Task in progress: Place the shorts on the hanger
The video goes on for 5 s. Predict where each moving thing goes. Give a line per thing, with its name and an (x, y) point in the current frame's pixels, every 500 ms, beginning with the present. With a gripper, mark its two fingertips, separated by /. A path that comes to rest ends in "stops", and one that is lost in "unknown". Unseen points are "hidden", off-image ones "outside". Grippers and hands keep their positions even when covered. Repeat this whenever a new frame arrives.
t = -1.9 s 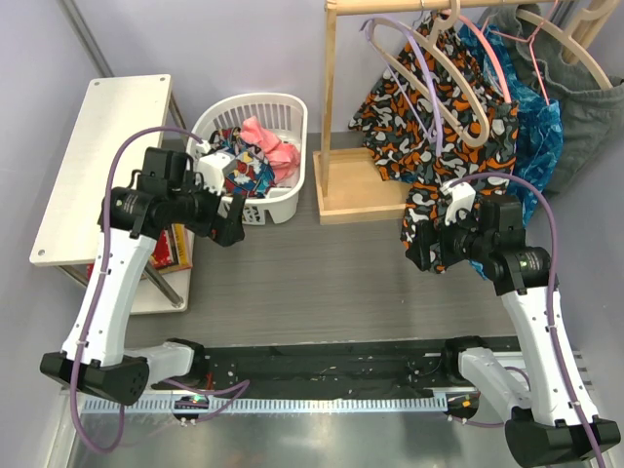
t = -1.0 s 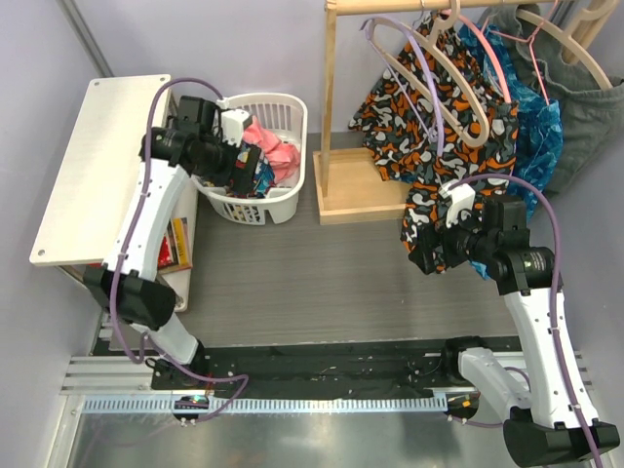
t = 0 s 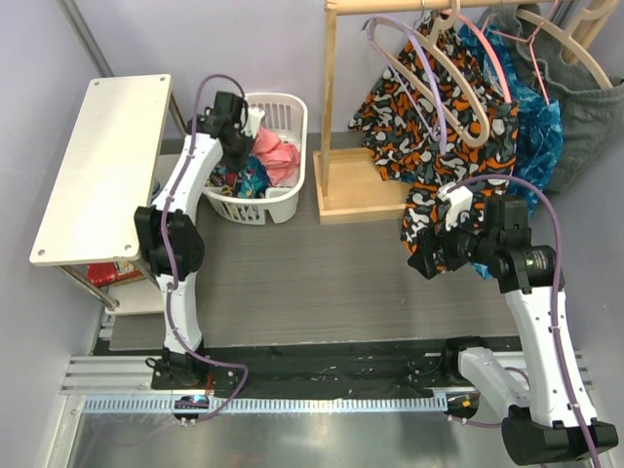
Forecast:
colorful comic-print shorts: (238, 173) (225, 147) (288, 151) (308, 236) (297, 245) (285, 251) (278, 259) (294, 285) (309, 310) (318, 330) (314, 330)
robot's left gripper: (239, 169)/(240, 169) (214, 90)/(215, 90) (263, 74)/(264, 74) (298, 175)/(298, 175) (242, 231)/(251, 240) (335, 282)/(325, 314) (339, 298)/(332, 313) (365, 245)/(365, 246) (284, 254)/(285, 256) (257, 287)/(262, 307) (240, 271)/(255, 300)
robot's right gripper: (410, 261)/(439, 243) (410, 266)/(437, 246) (408, 268)/(434, 245) (409, 271)/(434, 248) (415, 278)/(440, 252) (421, 280)/(447, 254) (433, 278)/(466, 256) (429, 271)/(462, 253) (425, 282)/(449, 256) (410, 296)/(420, 267) (345, 283)/(357, 261)

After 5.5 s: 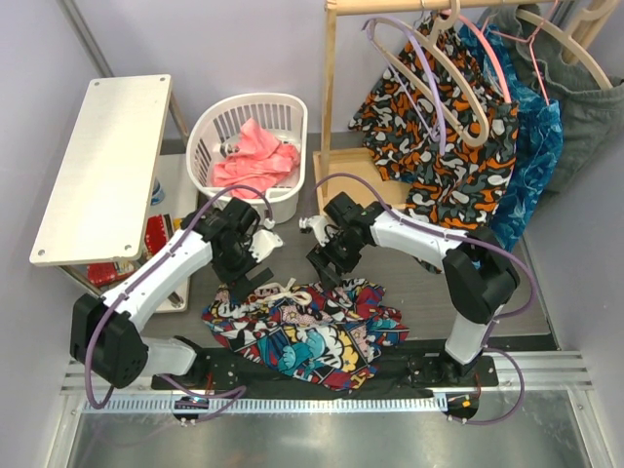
colorful comic-print shorts: (310, 331) (313, 331) (316, 331) (318, 325) (321, 248) (327, 235) (325, 265) (325, 274) stops
robot's left gripper: (225, 272)/(243, 299) (222, 283)/(240, 304) (235, 285)/(254, 301) (256, 286)/(257, 286) (263, 167)/(263, 168) (269, 215)/(270, 216) (273, 263)/(274, 263) (266, 304)/(264, 324) (272, 217)/(284, 258) (275, 169)/(298, 203) (263, 176)/(287, 207)
robot's right gripper: (326, 291)/(337, 275) (341, 284)/(341, 284) (351, 287)/(352, 287) (358, 287)/(358, 286) (369, 199)/(370, 198) (405, 206)/(405, 205) (388, 258)/(388, 257) (397, 314)/(393, 290) (393, 286)/(399, 244) (402, 125)/(447, 96) (411, 84)/(454, 69)

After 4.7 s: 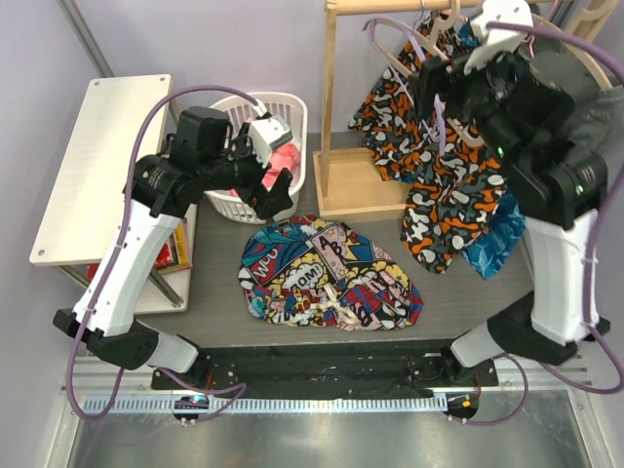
beige hanger: (436, 71) (436, 71) (436, 71) (430, 72) (411, 72) (428, 70) (443, 80) (418, 153) (368, 236) (350, 264) (347, 270)
lilac hanger: (411, 75) (410, 75) (410, 75) (411, 75) (397, 73) (386, 77) (371, 80) (363, 81) (367, 81) (380, 81) (391, 78)
robot's left gripper: (270, 171)/(293, 203) (263, 181)/(286, 212) (262, 184)/(285, 216) (262, 186)/(285, 217) (263, 191)/(285, 221) (264, 190)/(286, 221) (265, 190)/(287, 220) (263, 214)/(284, 242) (257, 245)/(274, 276) (272, 269)/(277, 291) (280, 290)/(280, 292)
robot's right gripper: (411, 76)/(461, 56) (442, 77)/(485, 65) (452, 88)/(483, 77) (447, 99)/(462, 93) (424, 100)/(425, 99) (430, 98)/(431, 98) (464, 109)/(466, 108) (457, 214)/(458, 213) (422, 268)/(423, 266) (401, 279)/(401, 277) (386, 301)/(384, 265)

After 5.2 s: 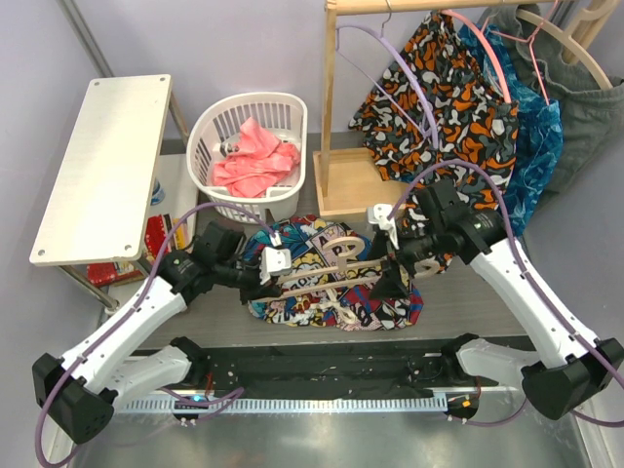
beige hanger: (346, 272) (346, 278) (377, 289) (397, 291) (398, 286) (389, 282) (378, 281) (381, 295) (387, 295) (386, 286) (375, 285)
lilac hanger: (394, 77) (385, 76) (380, 79) (377, 80) (374, 81) (369, 79) (365, 77) (368, 79) (370, 80) (374, 81) (377, 81)
robot's left gripper: (281, 293)/(281, 294) (283, 296)/(283, 297) (269, 267)/(282, 300) (282, 279)/(291, 291) (283, 291)/(288, 297) (288, 302)/(288, 302) (287, 305)/(287, 305) (293, 298)/(293, 298) (291, 314)/(291, 314) (288, 295)/(288, 295) (287, 300)/(287, 300)
robot's right gripper: (368, 295)/(365, 261) (342, 268)/(342, 266) (372, 281)/(372, 279) (383, 277)/(383, 275) (385, 278)/(385, 276) (382, 277)/(382, 275) (377, 276)/(377, 274) (377, 295)/(376, 293) (384, 291)/(384, 289) (384, 288)/(384, 285) (372, 284)/(372, 281)

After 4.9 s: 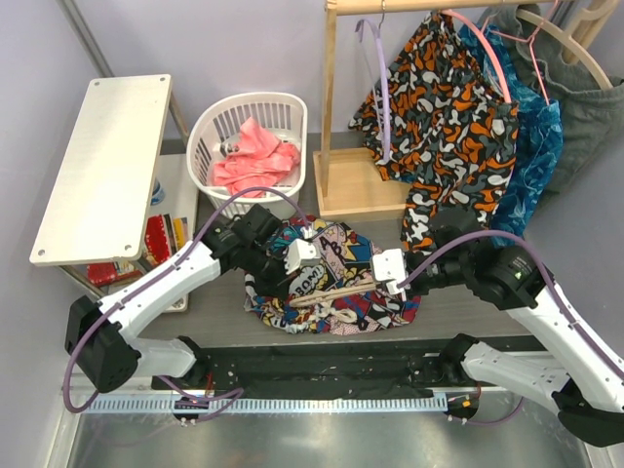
colorful comic-print shorts: (329, 281) (329, 281) (328, 280) (327, 279) (326, 279) (325, 278) (323, 281) (322, 282) (318, 275) (313, 270) (318, 286)
beige hanger: (377, 285) (371, 287) (360, 284) (352, 284) (347, 283) (344, 283) (340, 305) (339, 325) (332, 305) (332, 290) (345, 338)
robot's left gripper: (288, 298)/(288, 298) (289, 295)/(289, 295) (298, 285)/(298, 285) (299, 276)/(300, 277) (271, 268)/(275, 300) (293, 289)/(293, 290) (284, 305)/(283, 308) (284, 311)/(283, 314) (279, 311)/(279, 314) (283, 287)/(283, 290) (290, 324)/(290, 327)
robot's right gripper: (376, 283)/(376, 281) (367, 285)/(366, 283) (347, 277)/(347, 275) (335, 276)/(336, 274) (336, 278)/(336, 276) (338, 274)/(338, 272) (362, 248)/(377, 222) (363, 289)/(373, 275) (357, 297)/(358, 296) (359, 241)/(359, 241) (396, 310)/(394, 295)

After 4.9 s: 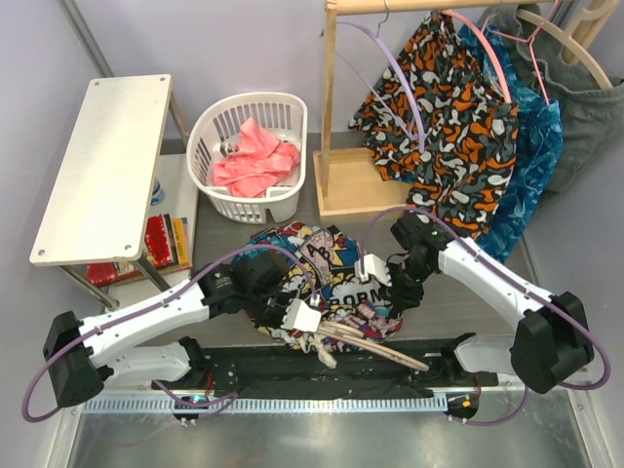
colorful comic-print shorts: (317, 286) (321, 286) (319, 286) (319, 287) (318, 287) (315, 288) (322, 281) (326, 278) stops
beige hanger: (345, 335) (344, 346) (344, 346) (344, 346) (343, 343) (340, 320) (334, 293) (325, 279) (326, 272) (317, 263) (330, 265)
robot's left gripper: (291, 322)/(290, 325) (293, 329)/(292, 332) (294, 328)/(293, 330) (294, 328)/(293, 330) (293, 326)/(292, 329) (288, 315)/(287, 317) (275, 299)/(275, 302) (265, 290)/(266, 293) (268, 291)/(268, 294) (260, 284)/(261, 286) (272, 275)/(273, 278)
robot's right gripper: (396, 311)/(394, 300) (368, 285)/(370, 272) (354, 297)/(359, 287) (369, 315)/(375, 300) (380, 331)/(385, 316) (379, 324)/(379, 323) (397, 282)/(397, 282) (415, 274)/(415, 274) (422, 272)/(422, 272) (420, 276)/(420, 276) (418, 259)/(418, 259)

